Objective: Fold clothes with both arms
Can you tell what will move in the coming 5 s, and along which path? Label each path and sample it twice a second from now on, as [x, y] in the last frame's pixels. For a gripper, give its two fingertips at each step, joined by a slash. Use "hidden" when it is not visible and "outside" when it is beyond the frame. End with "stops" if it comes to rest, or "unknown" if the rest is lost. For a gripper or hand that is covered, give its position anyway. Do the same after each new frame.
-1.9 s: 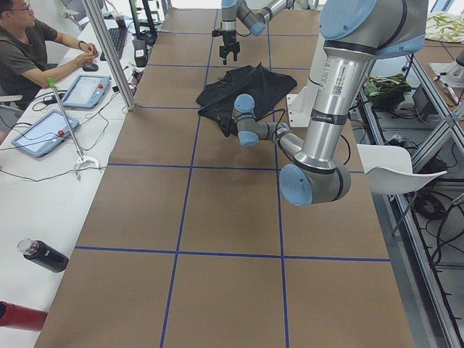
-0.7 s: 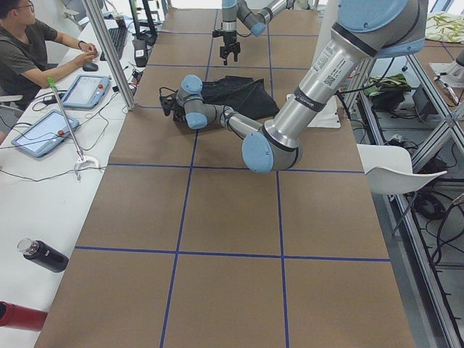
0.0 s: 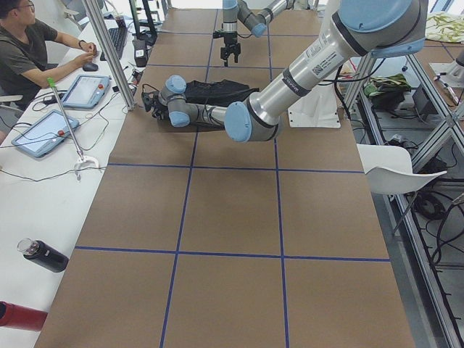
robot's left gripper: [155, 114]/[155, 114] [154, 116]/[153, 113] [164, 126]/[162, 111] [174, 130]/[172, 115] [175, 132]/[173, 116] stops
robot's right gripper: [227, 66]/[237, 63] [224, 71]/[233, 67] [231, 83]/[237, 79] [241, 89]/[242, 84] [245, 90]/[243, 86] [246, 91]/[244, 88] [246, 90]/[246, 90] [246, 89]/[246, 89] stops

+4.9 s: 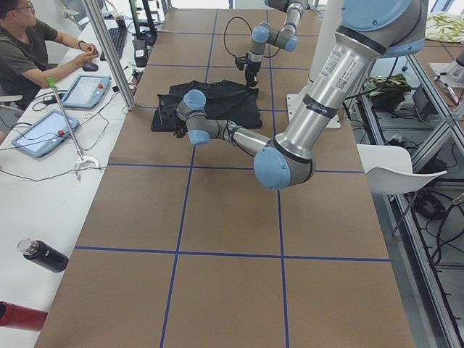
robot's right gripper: [250, 90]/[248, 88] [250, 91]/[248, 89] [249, 89]/[249, 89] [247, 82]/[247, 82] [250, 80]/[250, 80] [252, 82]/[250, 78] [254, 85]/[249, 76] [251, 86]/[249, 83] [250, 88]/[248, 85] stops

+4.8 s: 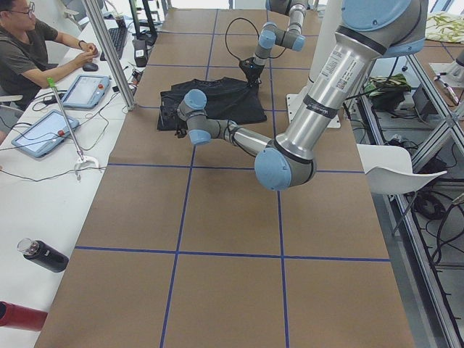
robot's right gripper: [250, 88]/[249, 86] [249, 86]/[249, 86] [249, 87]/[249, 87] [251, 90]/[247, 85] [251, 90]/[248, 85] [249, 87]/[249, 87] [247, 84]/[247, 84] [249, 80]/[249, 80] [252, 80]/[252, 80] stops

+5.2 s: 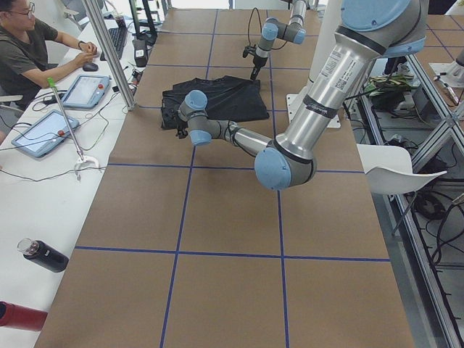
robot's left gripper: [178, 135]/[175, 119] [178, 134]/[175, 119] [178, 134]/[175, 119] [179, 134]/[175, 119] [178, 134]/[175, 119] [179, 134]/[175, 119] [179, 134]/[175, 119] [180, 132]/[176, 117] [206, 121]/[199, 106] [242, 113]/[233, 101] [264, 118]/[254, 108]

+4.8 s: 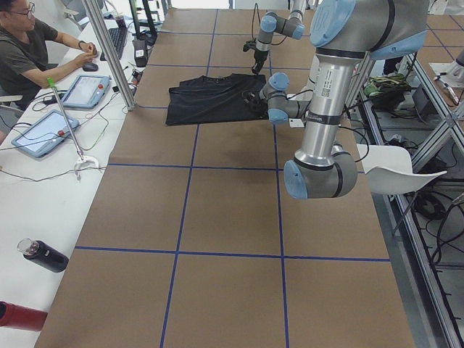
robot's left gripper: [257, 116]/[248, 106] [267, 119]/[258, 110] [270, 119]/[262, 111] [271, 118]/[263, 111] [271, 118]/[264, 111] [273, 119]/[266, 112] [269, 115]/[269, 115] [269, 108]/[269, 108] [277, 90]/[276, 90] [264, 84]/[264, 84] [235, 90]/[235, 90]
robot's right gripper: [256, 78]/[256, 77] [256, 78]/[256, 77] [256, 78]/[256, 77] [256, 78]/[256, 77] [256, 78]/[256, 77] [256, 78]/[257, 77] [256, 78]/[257, 78] [257, 77]/[257, 77] [268, 69]/[268, 69] [260, 63]/[261, 63] [236, 65]/[236, 64]

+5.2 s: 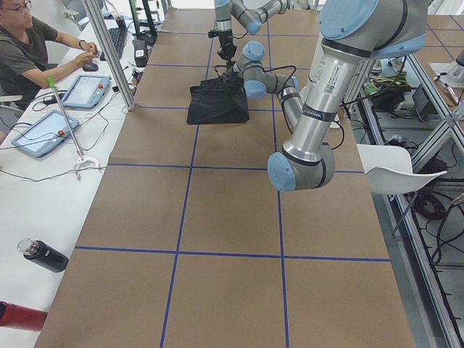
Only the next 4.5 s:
robot's left gripper: [226, 92]/[226, 92] [209, 96]/[209, 96] [194, 107]/[194, 107] [176, 120]/[170, 111] [174, 123]/[167, 107] [182, 139]/[184, 121] [176, 181]/[187, 164] [169, 227]/[185, 208] [169, 238]/[184, 216] [179, 234]/[191, 211]
robot's right gripper: [228, 67]/[229, 66] [218, 70]/[218, 69] [207, 76]/[207, 76] [187, 79]/[195, 75] [182, 69]/[193, 64] [189, 45]/[196, 41] [198, 26]/[201, 20] [208, 14]/[208, 8] [219, 13]/[219, 7] [222, 13]/[223, 7]

